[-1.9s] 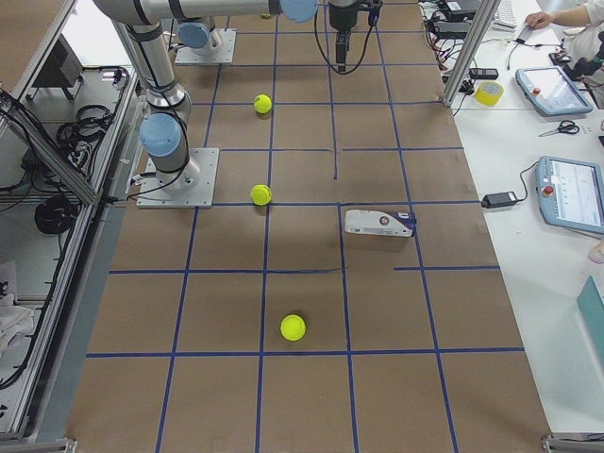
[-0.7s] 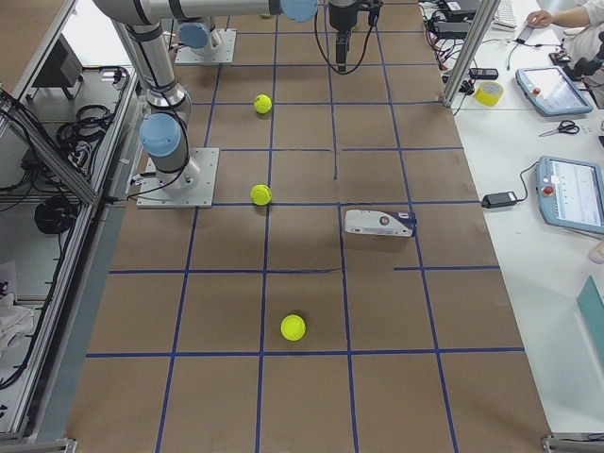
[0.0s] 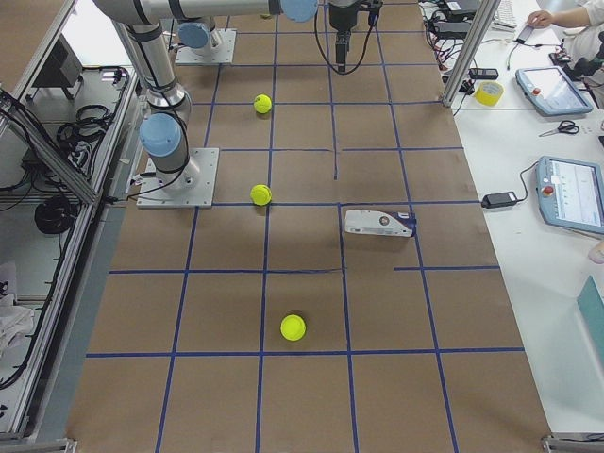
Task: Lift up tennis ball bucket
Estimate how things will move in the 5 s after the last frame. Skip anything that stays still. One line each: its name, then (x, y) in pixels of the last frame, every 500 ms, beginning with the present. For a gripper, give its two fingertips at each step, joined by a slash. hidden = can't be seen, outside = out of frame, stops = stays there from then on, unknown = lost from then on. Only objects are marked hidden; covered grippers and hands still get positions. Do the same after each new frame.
white and blue tennis ball can: (379, 224) (379, 224) (379, 224) (379, 224) (379, 224) (379, 224) (380, 222) (383, 213) (386, 204) (385, 166) (378, 117)
robot's right gripper: (345, 53)/(342, 71) (346, 54)/(342, 72) (356, 82)/(351, 101) (369, 140)/(364, 160) (377, 184)/(377, 207) (379, 206)/(380, 228) (376, 215)/(376, 238) (377, 220)/(378, 238) (382, 211)/(383, 227) (383, 162)/(389, 177) (371, 117)/(381, 129)

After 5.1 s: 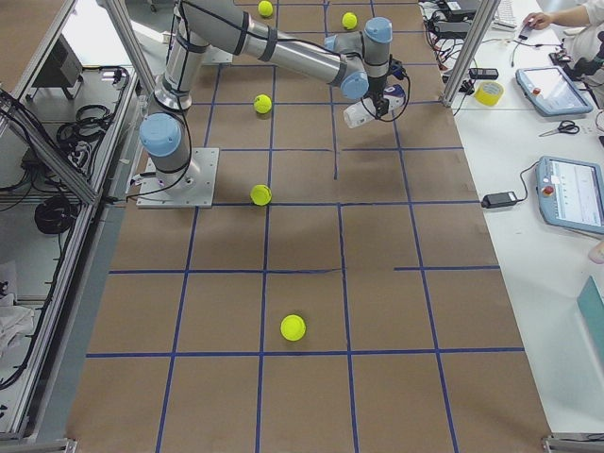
white and blue tennis ball can: (374, 106) (367, 89) (360, 74) (359, 72) (358, 74) (357, 77) (356, 76) (354, 76) stops
robot's left gripper: outside outside outside outside outside outside outside outside (339, 8)/(341, 11) (346, 28)/(349, 28) (348, 46)/(352, 44)
robot's right gripper: (368, 109)/(378, 120) (360, 88)/(373, 94) (352, 79)/(367, 81) (350, 76)/(366, 73) (351, 82)/(366, 77) (349, 83)/(369, 76) (353, 71)/(375, 64) (364, 59)/(390, 54) (351, 54)/(379, 55) (346, 47)/(364, 58) (335, 40)/(341, 56)

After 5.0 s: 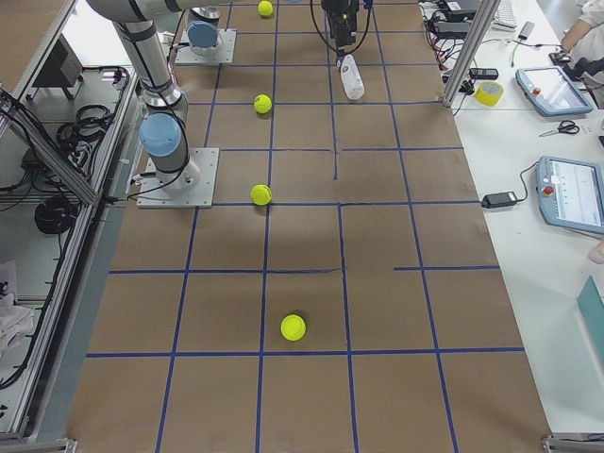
white and blue tennis ball can: (350, 76) (350, 77) (349, 77) (349, 77) (350, 76) (358, 63) (363, 55) stops
robot's left gripper: (348, 45)/(352, 44) (347, 57)/(351, 54) (343, 61)/(348, 57) (340, 63)/(346, 59) (342, 64)/(346, 62) (358, 48)/(359, 48) (369, 37)/(369, 37) (365, 40)/(365, 40) (365, 45)/(365, 45) (364, 43)/(364, 48) (363, 26)/(364, 37)
robot's right gripper: (335, 40)/(341, 56) (327, 36)/(328, 54) stops

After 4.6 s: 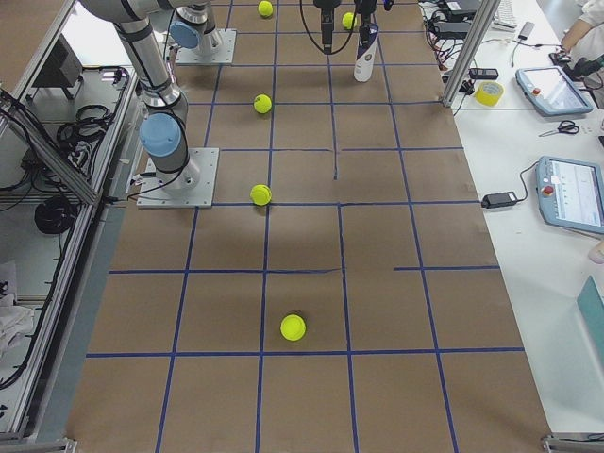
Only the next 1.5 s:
robot's left gripper: (364, 42)/(364, 48) (362, 22)/(363, 33) outside/(353, 7) outside/(340, 0)

